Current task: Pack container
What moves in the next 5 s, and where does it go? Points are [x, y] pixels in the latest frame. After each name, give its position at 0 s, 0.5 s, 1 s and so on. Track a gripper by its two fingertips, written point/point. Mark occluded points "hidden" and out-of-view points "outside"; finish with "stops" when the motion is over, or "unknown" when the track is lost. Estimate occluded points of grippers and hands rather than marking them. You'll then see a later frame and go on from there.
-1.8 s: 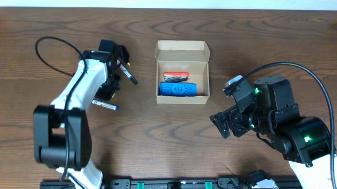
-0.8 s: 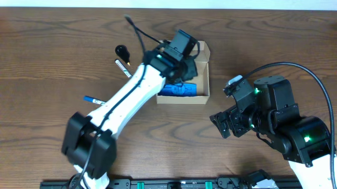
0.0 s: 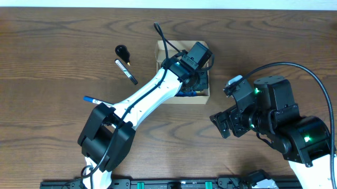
robot's left gripper: [199, 84]/[201, 84] [201, 83]/[203, 83] [204, 84]/[206, 84] [199, 84]/[212, 83] [191, 86]/[204, 86] [132, 70]/[147, 65] [105, 54]/[129, 42] [111, 56]/[133, 48] [109, 47]/[130, 39] [111, 49]/[132, 42] [112, 54]/[133, 47]

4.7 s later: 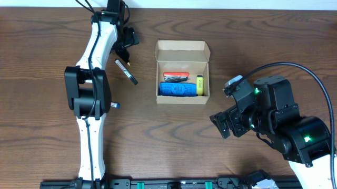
black correction tape dispenser: [123, 54] [123, 54] [123, 54] [124, 54] [120, 47] [151, 49] [157, 66] [164, 80] [172, 79] stops
robot's left gripper: [111, 50]/[132, 43] [113, 54]/[132, 48] [117, 53]/[128, 50] [118, 53]/[127, 50] [114, 44]/[123, 42] [145, 38]/[156, 40] [151, 61]/[161, 66] [169, 74]/[174, 82] [179, 73]/[181, 82] [176, 76]/[177, 85] [175, 74]/[176, 86]

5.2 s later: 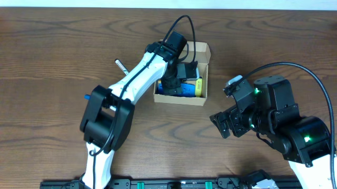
black-capped marker: [126, 72] hidden [126, 72] [126, 72] [126, 72] [126, 72] [126, 72] [126, 75] [131, 60] hidden hidden
robot's left gripper: [176, 70]/[177, 92] [164, 59]/[175, 86] [103, 49]/[130, 44] [103, 62]/[122, 45] [113, 74]/[129, 57] [118, 75]/[130, 62] [122, 72]/[128, 66] [125, 73]/[125, 72] [119, 48]/[120, 47] [172, 55]/[172, 56] [184, 70]/[184, 71]

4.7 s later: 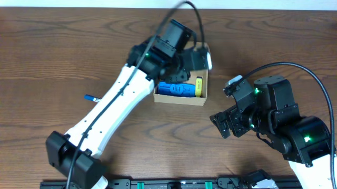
robot's left gripper: [185, 64]/[185, 65] [182, 76]/[182, 77] [177, 79]/[176, 80] [179, 75]/[177, 89] [163, 61]/[168, 78] [96, 62]/[112, 61] [94, 88]/[105, 80] [98, 106]/[105, 95] [95, 110]/[104, 95] [96, 107]/[104, 92] [97, 107]/[103, 93]

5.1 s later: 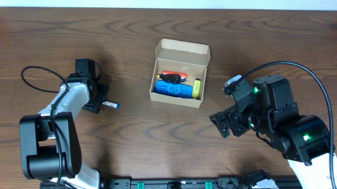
blue-capped marker: [102, 101] [102, 103] [119, 82] [137, 60] [157, 67] [168, 83] [175, 93] hidden hidden hidden [174, 91]
robot's left gripper: [97, 107]/[104, 93] [99, 105]/[101, 101] [102, 106]/[102, 105] [130, 50]/[131, 50] [185, 65]/[186, 66] [178, 80]/[178, 81] [180, 84]/[178, 88] [180, 81]/[178, 91] [167, 72]/[169, 76] [130, 62]/[130, 62] [139, 53]/[140, 53]
robot's right gripper: [211, 117]/[236, 102] [211, 117]/[236, 102] [211, 117]/[236, 102] [211, 117]/[236, 102] [211, 117]/[236, 102] [211, 117]/[236, 102] [211, 117]/[236, 102] [211, 117]/[236, 102] [211, 117]/[236, 102] [210, 118]/[235, 102] [217, 90]/[217, 90]

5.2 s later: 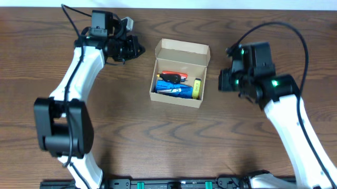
yellow highlighter: [196, 89] [196, 89] [196, 89] [196, 86] [193, 88] [189, 91] [189, 91] hidden hidden hidden hidden
black correction tape dispenser: [170, 78] [170, 78] [170, 78] [169, 78] [165, 80] [162, 83] [162, 83] hidden hidden hidden hidden
blue-capped marker: [174, 91] [174, 91] [174, 91] [175, 90] [171, 92] [167, 96] [166, 98] hidden hidden hidden hidden
cardboard box with lid: [180, 73] [180, 73] [180, 72] [178, 68] [175, 67] [171, 76] [170, 83] [170, 87] stops
blue plastic case: [174, 89] [174, 89] [174, 89] [174, 90] [171, 92] [166, 94] [166, 94] hidden hidden hidden hidden
red stapler: [174, 76] [174, 76] [174, 76] [172, 76] [169, 78] [164, 81] [164, 81] hidden hidden hidden hidden
robot's left gripper: [144, 49]/[144, 49] [148, 49]/[148, 49] [152, 50]/[152, 50] [154, 48]/[154, 48] [156, 45]/[156, 45] [157, 35]/[157, 35] [151, 53]/[151, 53] [148, 80]/[148, 80] [147, 92]/[147, 93] [147, 91]/[148, 91] [142, 78]/[143, 78]
robot's right gripper: [221, 76]/[221, 76] [211, 65]/[211, 65] [205, 61]/[205, 61] [201, 54]/[201, 54] [195, 47]/[195, 47] [192, 48]/[192, 48] [192, 57]/[192, 57] [192, 82]/[192, 82] [192, 96]/[192, 96] [194, 97]/[194, 97] [207, 82]/[207, 82]

